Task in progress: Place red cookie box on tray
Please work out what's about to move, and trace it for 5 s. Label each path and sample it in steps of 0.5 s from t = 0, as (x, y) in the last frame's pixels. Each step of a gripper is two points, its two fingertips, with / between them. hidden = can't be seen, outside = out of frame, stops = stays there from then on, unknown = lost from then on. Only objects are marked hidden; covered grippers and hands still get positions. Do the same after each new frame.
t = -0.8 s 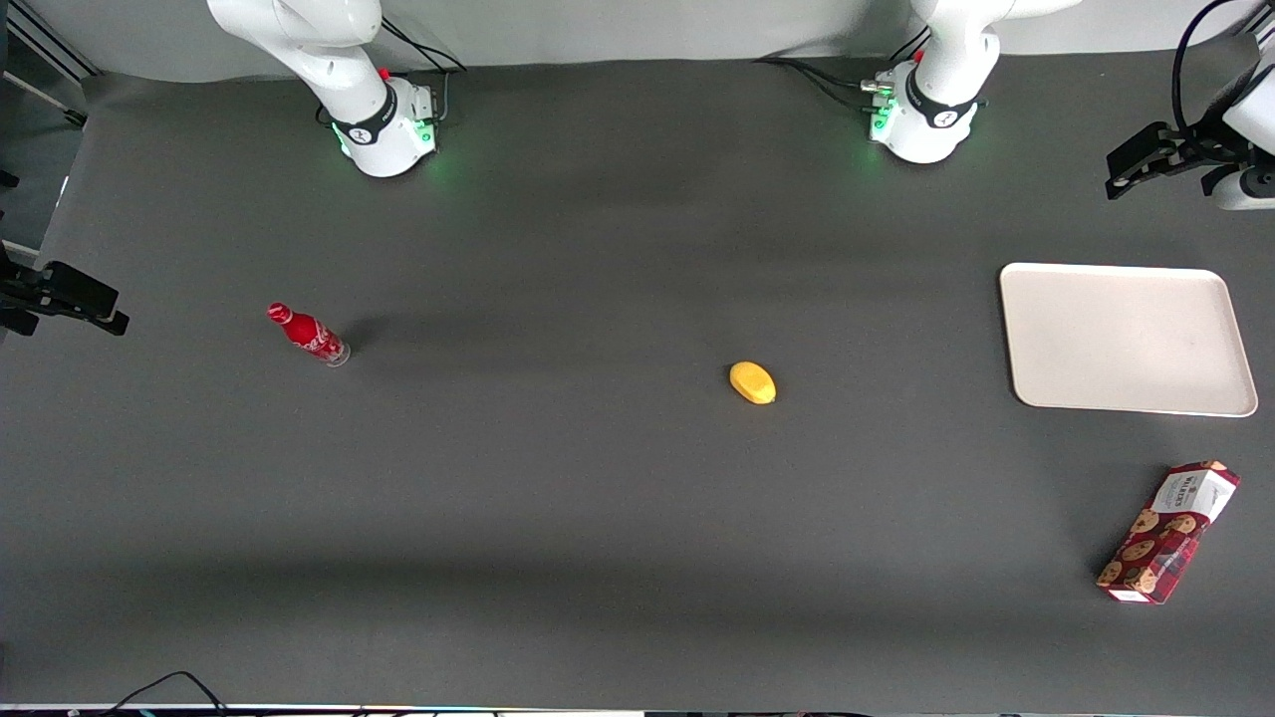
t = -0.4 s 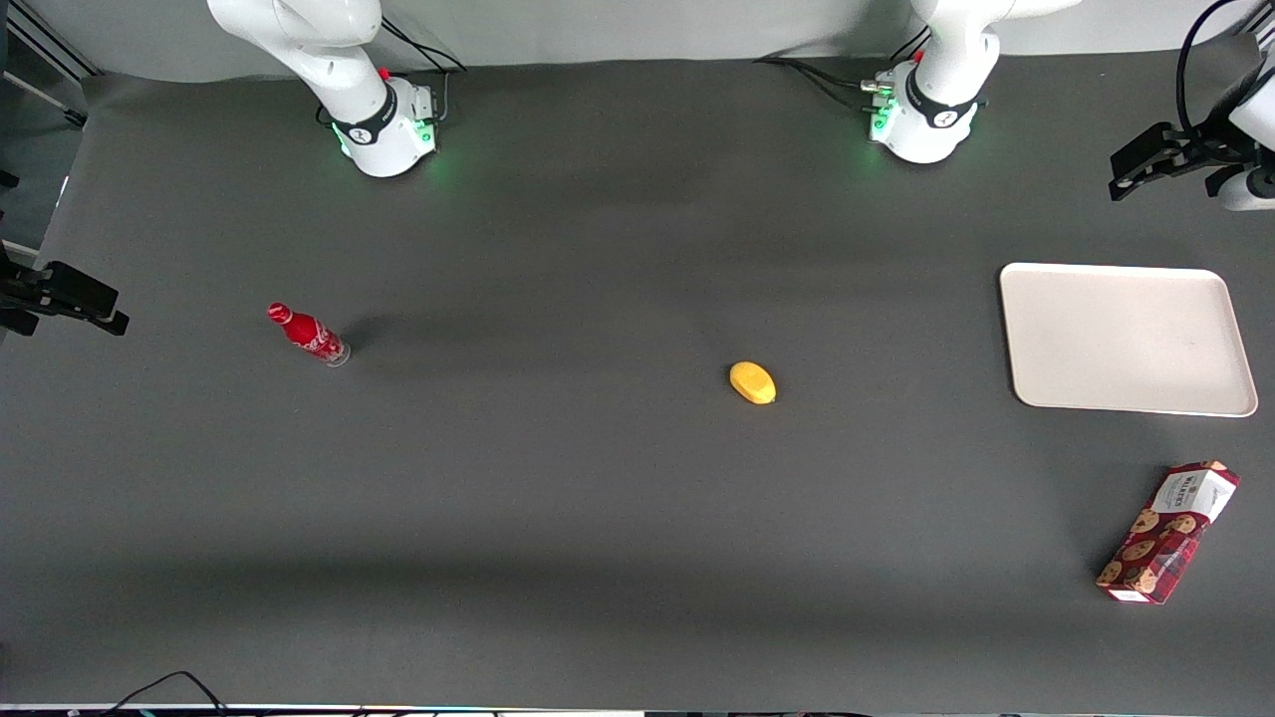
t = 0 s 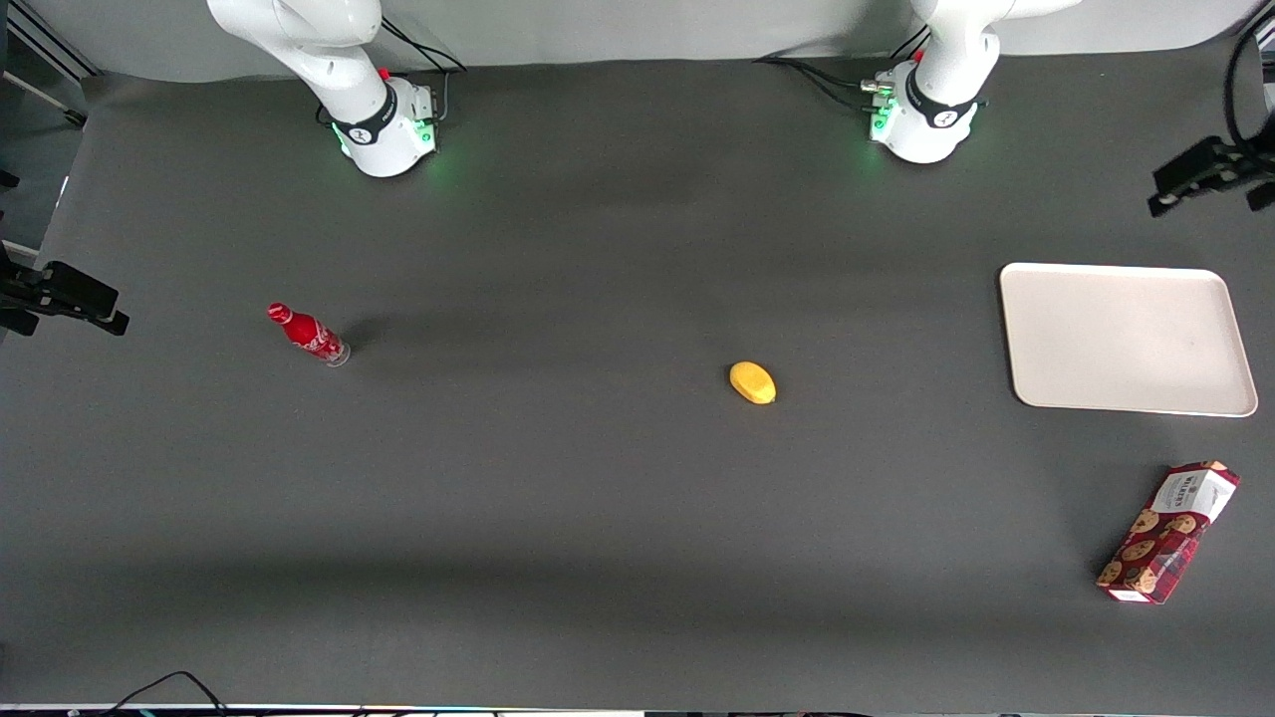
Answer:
red cookie box: (1167, 532) (1167, 532) (1167, 532) (1167, 532) (1186, 520) hidden hidden hidden hidden (1237, 330) (1235, 335)
right gripper: (1151, 209)/(1155, 179) outside (1187, 496)/(1193, 476) (1154, 511)/(1189, 515) (1164, 506)/(1210, 517) outside outside outside outside (1220, 318)/(1270, 314) (1223, 327)/(1273, 319)

